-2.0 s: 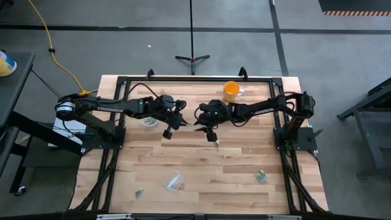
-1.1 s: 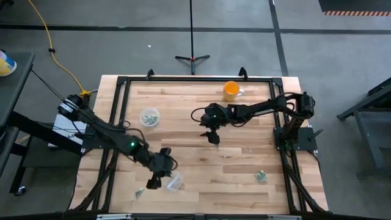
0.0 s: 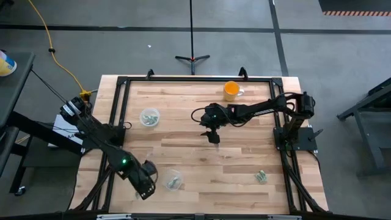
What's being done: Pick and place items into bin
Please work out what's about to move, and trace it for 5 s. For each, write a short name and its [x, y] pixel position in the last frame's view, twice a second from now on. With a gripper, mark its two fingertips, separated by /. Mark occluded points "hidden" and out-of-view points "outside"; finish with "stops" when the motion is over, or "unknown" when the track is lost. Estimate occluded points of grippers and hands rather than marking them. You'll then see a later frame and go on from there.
green wrapped candy: [139, 193] hidden hidden hidden [173, 178] [174, 180] stops
robot's left gripper: [144, 183]/[148, 191] [139, 186]/[145, 193] [138, 188]/[141, 193] [147, 183]/[147, 185] [170, 172]/[170, 174] [175, 171]/[174, 177] [166, 147]/[167, 155] [161, 142]/[161, 149] stops
robot's right gripper: [200, 135]/[199, 125] [201, 135]/[200, 126] [201, 135]/[200, 125] [201, 134]/[200, 124] [201, 134]/[200, 124] [201, 133]/[200, 124] [203, 132]/[205, 123] [216, 144]/[219, 134] [216, 146]/[219, 137] [217, 145]/[219, 140] [193, 153]/[193, 153]

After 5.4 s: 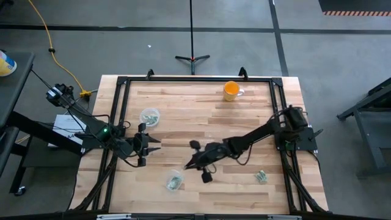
green wrapped candy: [184, 168] [174, 178] stops
green wrapped candy: [259, 177] [259, 177] [259, 177] [259, 177] hidden hidden hidden hidden hidden hidden [174, 174]
robot's right gripper: [184, 169]/[184, 169] [175, 178]/[175, 177] [176, 178]/[174, 171] [231, 166]/[233, 161] [251, 182]/[257, 175] [254, 183]/[260, 176] [254, 179]/[260, 174] [254, 182]/[259, 176] [256, 180]/[258, 178] [219, 175]/[219, 175] [176, 174]/[176, 174]

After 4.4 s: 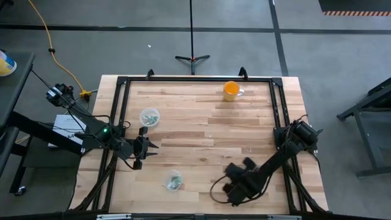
robot's left gripper: [159, 147]/[158, 154] [159, 147]/[158, 154] [159, 147]/[158, 154] [159, 147]/[158, 154] [159, 147]/[158, 154] [159, 146]/[158, 153] [148, 135]/[147, 142] [146, 132]/[144, 139] [152, 127]/[151, 134] stops
robot's right gripper: [233, 173]/[233, 173] [180, 174]/[180, 174] [175, 180]/[175, 180] [175, 183]/[174, 176] [217, 175]/[219, 169] [259, 185]/[264, 179] [260, 186]/[264, 181] [261, 184]/[265, 179] [262, 178]/[266, 172] [261, 177]/[265, 172] [255, 175]/[255, 175]

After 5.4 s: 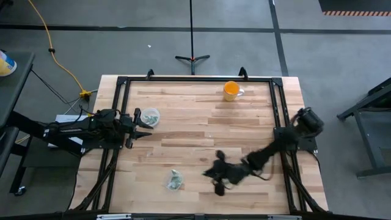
green wrapped candy: [203, 174] [171, 184] stops
robot's left gripper: [153, 128]/[152, 134] [153, 128]/[152, 134] [153, 129]/[152, 135] [153, 129]/[152, 135] [153, 129]/[152, 135] [153, 124]/[152, 131] [154, 118]/[155, 124] [155, 118]/[155, 124] [154, 117]/[155, 123] [155, 119]/[155, 125] [155, 120]/[155, 126]
robot's right gripper: [203, 174]/[203, 174] [173, 183]/[173, 183] [174, 174]/[174, 168] [196, 163]/[196, 158] [222, 134]/[222, 134] [238, 129]/[238, 129] [241, 125]/[241, 125] [243, 122]/[243, 122] stops

